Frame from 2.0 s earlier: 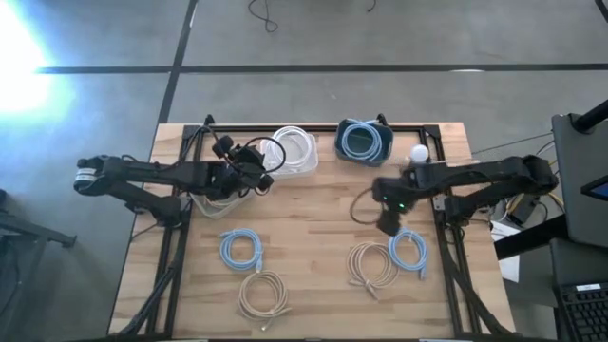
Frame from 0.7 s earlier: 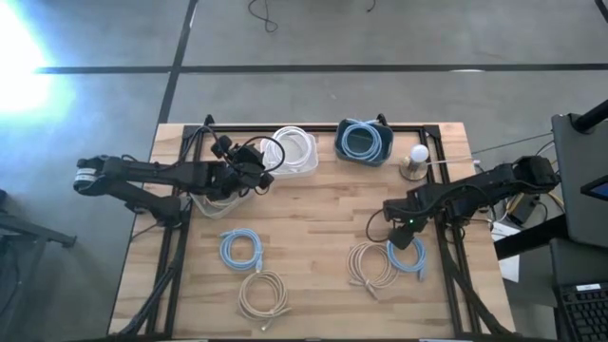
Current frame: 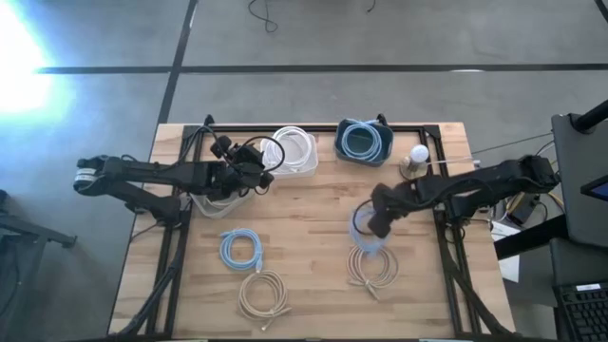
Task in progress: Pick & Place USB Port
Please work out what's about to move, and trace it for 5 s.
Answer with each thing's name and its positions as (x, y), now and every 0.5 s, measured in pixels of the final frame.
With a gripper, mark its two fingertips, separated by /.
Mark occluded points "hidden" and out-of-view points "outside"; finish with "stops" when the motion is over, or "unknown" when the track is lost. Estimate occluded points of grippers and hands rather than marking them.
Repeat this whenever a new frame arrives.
coiled blue cable: (368, 229) (362, 161) (359, 138) stops
coiled blue cable: (241, 249) (241, 249) (241, 249) (241, 249) (241, 249) (241, 249) (241, 249) (241, 249) (241, 249) (246, 248) (258, 245)
robot's left gripper: (252, 142)/(261, 149) (252, 141)/(260, 148) (251, 141)/(260, 148) (250, 140)/(259, 147) (250, 140)/(259, 147) (250, 140)/(259, 147) (263, 155)/(270, 164) (272, 203)/(273, 213) (250, 228)/(250, 238) (252, 229)/(253, 237) (257, 230)/(257, 231)
robot's right gripper: (376, 216)/(377, 215) (375, 145)/(377, 144) (382, 126)/(384, 125) (377, 130)/(379, 129) (369, 127)/(373, 124) (367, 131)/(374, 125) (342, 160)/(346, 153) (322, 184)/(326, 176) (317, 189)/(321, 178) stops

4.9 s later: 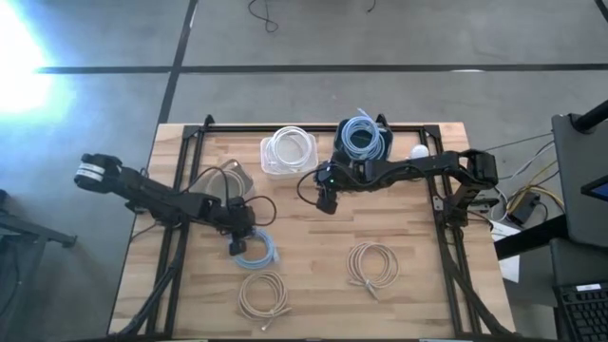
coiled blue cable: (253, 248) (271, 229) (277, 213) (279, 210) (283, 207) (286, 203) (295, 196) (306, 187) (344, 149) (354, 142) (359, 142)
robot's left gripper: (254, 232)/(254, 233) (270, 205)/(270, 206) (270, 194)/(271, 195) (272, 194)/(273, 195) (283, 192)/(283, 193) (284, 192)/(284, 193) (284, 191)/(284, 192) (280, 183)/(285, 190) stops
robot's right gripper: (317, 189)/(321, 177) (301, 196)/(304, 184) (288, 202)/(290, 190) (288, 198)/(290, 187) (291, 193)/(294, 183) (297, 190)/(297, 188) (301, 186)/(301, 183) (319, 176)/(320, 173) (354, 141)/(356, 139) (371, 136)/(373, 134) (367, 140)/(369, 138)

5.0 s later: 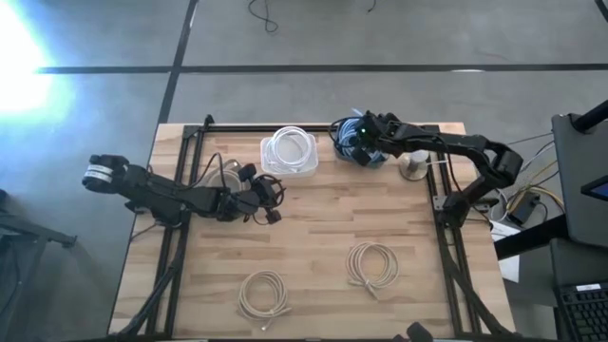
coiled beige cable: (263, 296) (263, 296) (263, 296) (263, 296) (263, 296) (263, 296) (263, 298) (262, 303) (262, 299) (255, 263) (244, 219)
robot's left gripper: (280, 179)/(285, 187) (280, 179)/(285, 187) (281, 180)/(285, 188) (284, 187)/(288, 195) (285, 223)/(285, 231) (271, 253)/(270, 261) (271, 268)/(271, 276) (269, 280)/(269, 287) (267, 283)/(267, 289) (266, 253)/(266, 254) (247, 194)/(247, 194)
robot's right gripper: (367, 140)/(369, 138) (368, 139)/(371, 136) (366, 141)/(373, 134) (357, 136)/(365, 128) (343, 151)/(349, 141) (341, 155)/(347, 146) stops

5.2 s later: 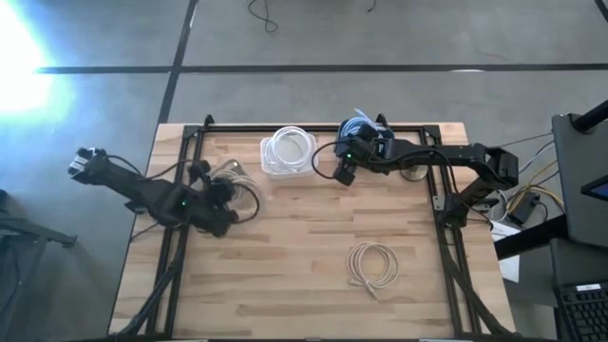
coiled beige cable: (237, 199) (226, 188) (228, 190) (224, 193) (225, 193) (225, 193) (226, 194) (224, 197) (222, 200) stops
translucent grey container: (221, 189) (221, 189) (221, 189) (221, 189) (222, 191) (222, 193) (222, 195) (222, 199) (222, 204) stops
robot's left gripper: (235, 181)/(235, 181) (212, 164)/(212, 164) (212, 173)/(212, 173) (216, 169)/(216, 169) (214, 164)/(215, 165) (215, 171)/(215, 172) (220, 164)/(220, 165) (223, 178)/(223, 179) (222, 176)/(224, 182) (231, 169)/(236, 178) (258, 164)/(264, 174)
robot's right gripper: (341, 156)/(347, 146) (340, 156)/(346, 146) (340, 155)/(346, 146) (340, 155)/(346, 146) (340, 155)/(346, 145) (339, 155)/(345, 145) (339, 155)/(345, 145) (339, 156)/(345, 146) (339, 160)/(345, 150) (354, 202)/(357, 191) (377, 246)/(379, 235)

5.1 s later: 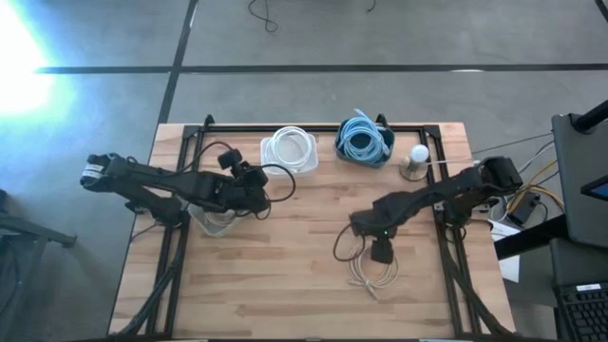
coiled beige cable: (372, 266) (372, 266) (346, 236) (320, 206) (312, 199) (310, 200) (307, 199) (304, 197) (302, 196) (286, 185) (245, 192)
robot's left gripper: (258, 164)/(264, 174) (259, 165)/(264, 173) (259, 164)/(265, 173) (272, 173)/(279, 182) (286, 197)/(290, 205) (287, 194)/(290, 202) (289, 199)/(292, 207) (294, 196)/(296, 204) (294, 194)/(295, 196) (284, 189)/(284, 190) (233, 187)/(234, 188)
robot's right gripper: (379, 248)/(380, 237) (374, 251)/(375, 242) (358, 247)/(358, 245) (333, 194)/(333, 192) (318, 180)/(318, 178) (320, 182)/(321, 180) (317, 181)/(318, 179) (312, 179)/(313, 177) (312, 179)/(313, 177) (314, 185)/(317, 177) (315, 186)/(319, 177)

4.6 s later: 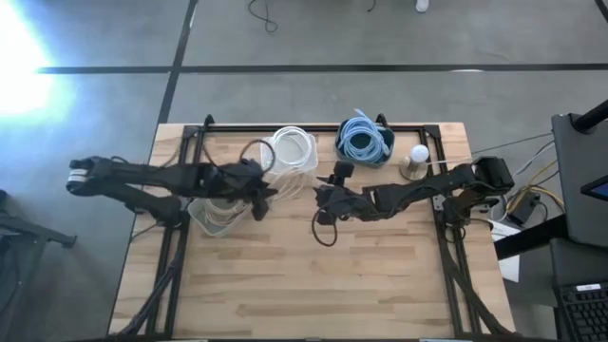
coiled beige cable: (283, 183) (236, 194) (221, 203) (223, 208) (222, 206) (220, 204) stops
robot's left gripper: (278, 188)/(278, 189) (225, 188)/(226, 188) (209, 202)/(210, 203) (217, 209)/(217, 210) (212, 198)/(213, 199) (210, 206)/(211, 207) (210, 210)/(210, 211) (213, 210)/(214, 214) (206, 189)/(208, 194) (208, 182)/(211, 187) (217, 161)/(221, 166)
robot's right gripper: (315, 186)/(318, 177) (316, 186)/(319, 177) (316, 186)/(319, 177) (316, 186)/(319, 177) (316, 186)/(318, 177) (316, 186)/(318, 177) (316, 186)/(318, 177) (316, 186)/(318, 177) (316, 186)/(318, 178) (316, 186)/(318, 177) (333, 174)/(336, 167)

